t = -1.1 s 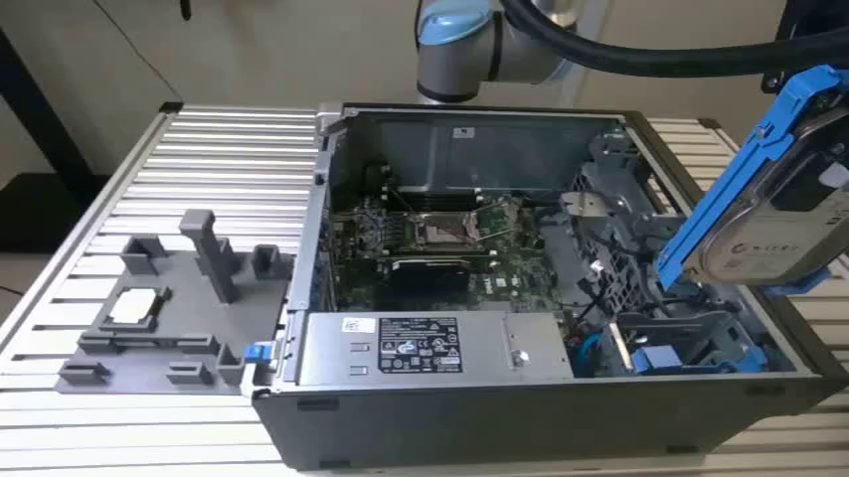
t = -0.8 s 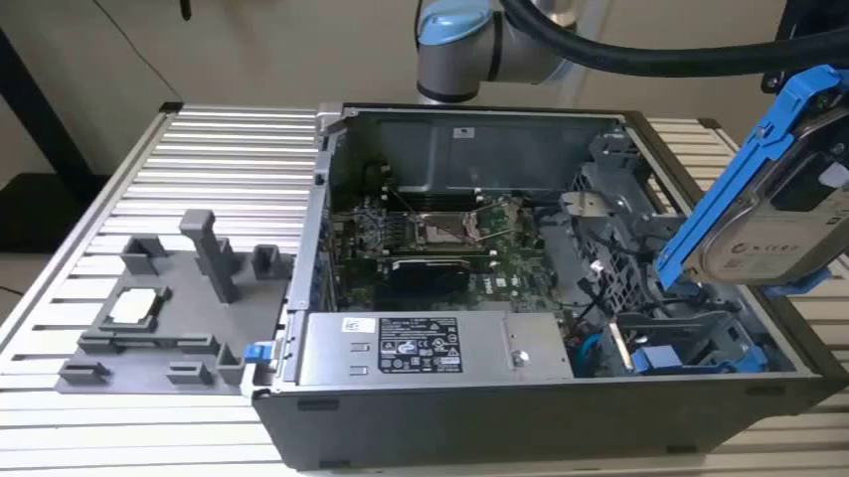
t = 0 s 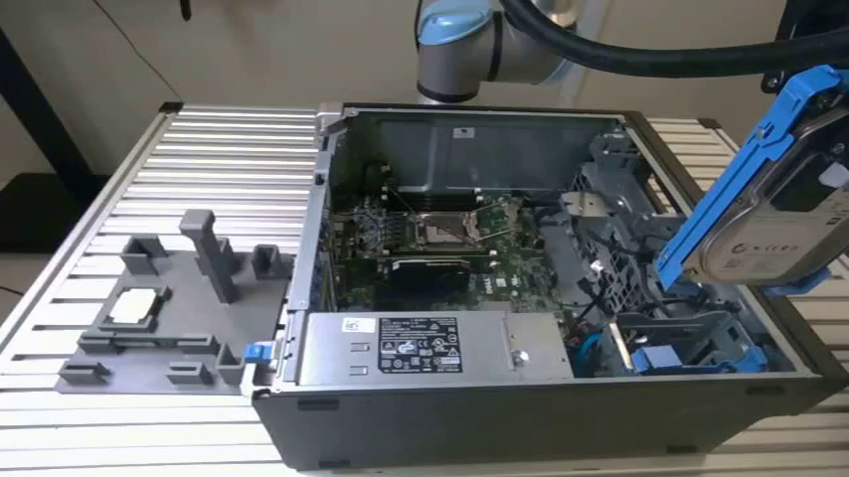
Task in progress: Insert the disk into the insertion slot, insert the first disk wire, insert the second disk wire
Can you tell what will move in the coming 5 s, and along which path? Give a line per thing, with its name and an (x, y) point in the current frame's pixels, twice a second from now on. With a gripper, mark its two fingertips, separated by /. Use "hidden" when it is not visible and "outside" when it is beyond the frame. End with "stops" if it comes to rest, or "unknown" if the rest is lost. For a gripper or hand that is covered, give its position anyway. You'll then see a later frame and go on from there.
hard disk in blue caddy: (797, 193) (791, 200) (784, 207) (777, 213) (771, 220) (763, 227) (755, 233) (749, 240) (744, 246) (738, 253) (735, 257)
gripper: (764, 180)/(788, 204) (763, 183)/(787, 208) (755, 193)/(778, 218) (748, 201)/(770, 226) (742, 207)/(763, 232) (736, 213)/(756, 237) (729, 219)/(748, 243) (721, 225)/(740, 250) (720, 230)/(738, 255) (719, 235)/(736, 260) (716, 238)/(734, 263)

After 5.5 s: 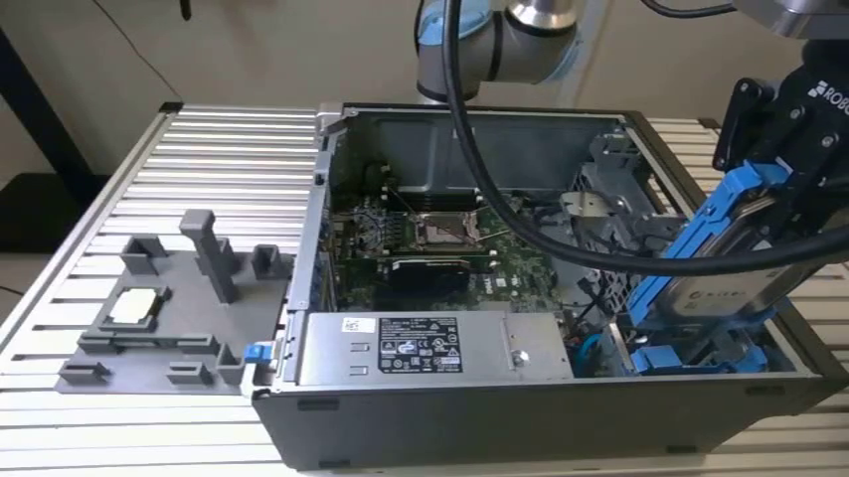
hard disk in blue caddy: (735, 257) (732, 260) (728, 265) (724, 271) (721, 276) (718, 281) (714, 285) (711, 290) (707, 295) (703, 301) (700, 305)
gripper: (716, 239)/(733, 263) (714, 241)/(731, 266) (711, 244)/(728, 269) (708, 249)/(725, 273) (703, 254)/(720, 278) (701, 258)/(716, 283) (700, 262)/(715, 287) (697, 268)/(712, 292) (691, 275)/(706, 299) (685, 282)/(700, 306) (681, 287)/(695, 311)

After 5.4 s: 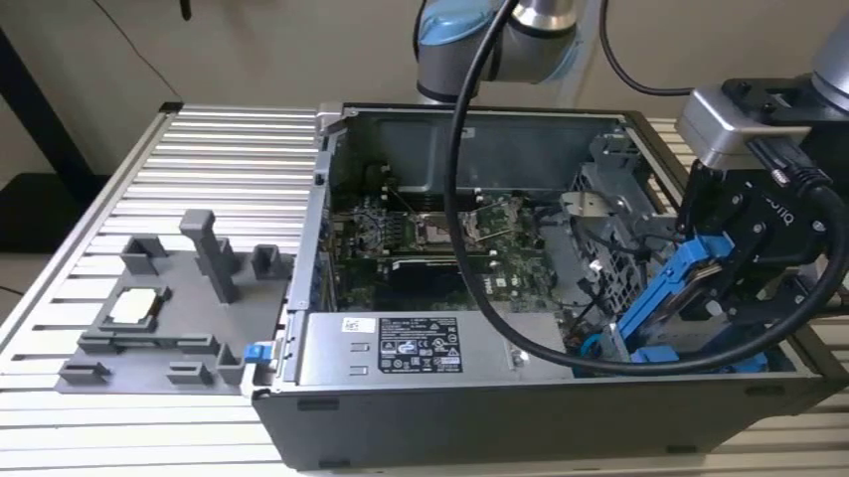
hard disk in blue caddy: (698, 309) (691, 317) (685, 325) (678, 334) (671, 342) (666, 350) (662, 356) stops
gripper: (680, 289)/(694, 313) (680, 289)/(694, 313) (680, 288)/(694, 313) (678, 284)/(696, 316) (678, 284)/(696, 316) (676, 280)/(700, 320) (681, 275)/(705, 316) (688, 265)/(713, 306) (698, 264)/(724, 305) (712, 259)/(739, 300) (720, 253)/(747, 293)

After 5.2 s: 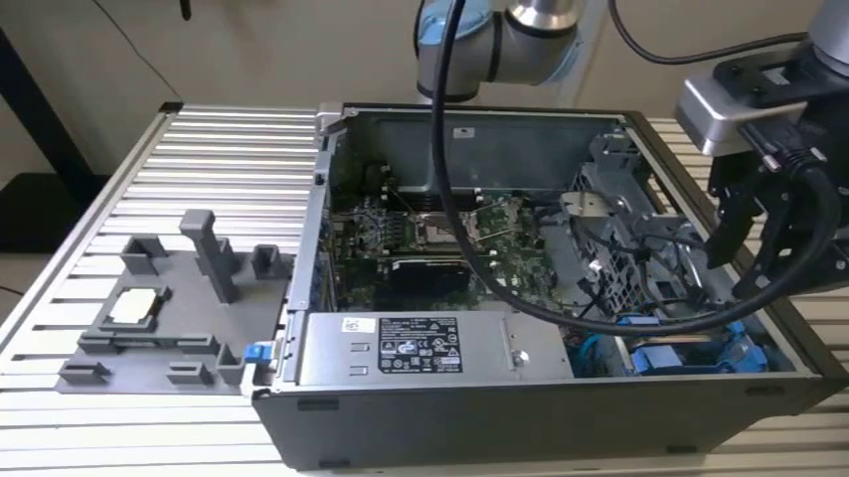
gripper: (720, 250)/(747, 290) (717, 239)/(743, 277) (711, 232)/(736, 268) (710, 235)/(736, 270) (710, 236)/(737, 271) (710, 236)/(737, 271) (715, 244)/(730, 264) (719, 250)/(725, 258) (719, 250)/(725, 258) (719, 251)/(726, 259) (724, 255)/(731, 263)

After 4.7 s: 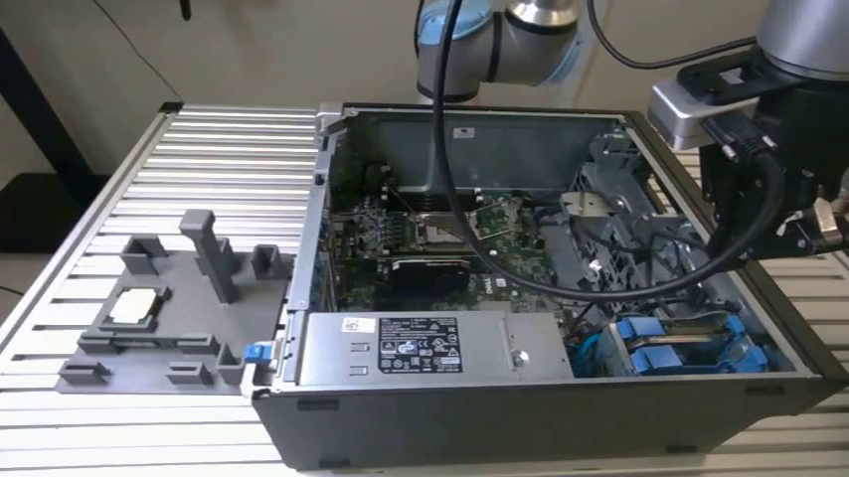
gripper: (721, 252)/(727, 261) (726, 257)/(733, 265) (726, 261)/(732, 269) (723, 265)/(730, 273) (717, 270)/(724, 279) (713, 279)/(719, 288) (714, 285)/(720, 295) (712, 284)/(718, 293) stops

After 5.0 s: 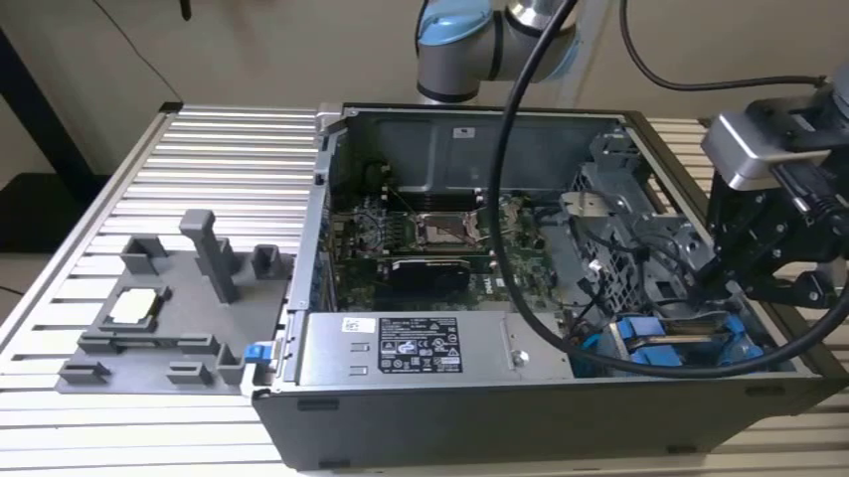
gripper: (708, 281)/(713, 290) (708, 287)/(714, 297) (709, 292)/(715, 302) (707, 295)/(713, 305) (706, 299)/(711, 309) (707, 302)/(712, 311) (707, 303)/(713, 313) (708, 304)/(713, 313) (708, 304)/(713, 314) stops

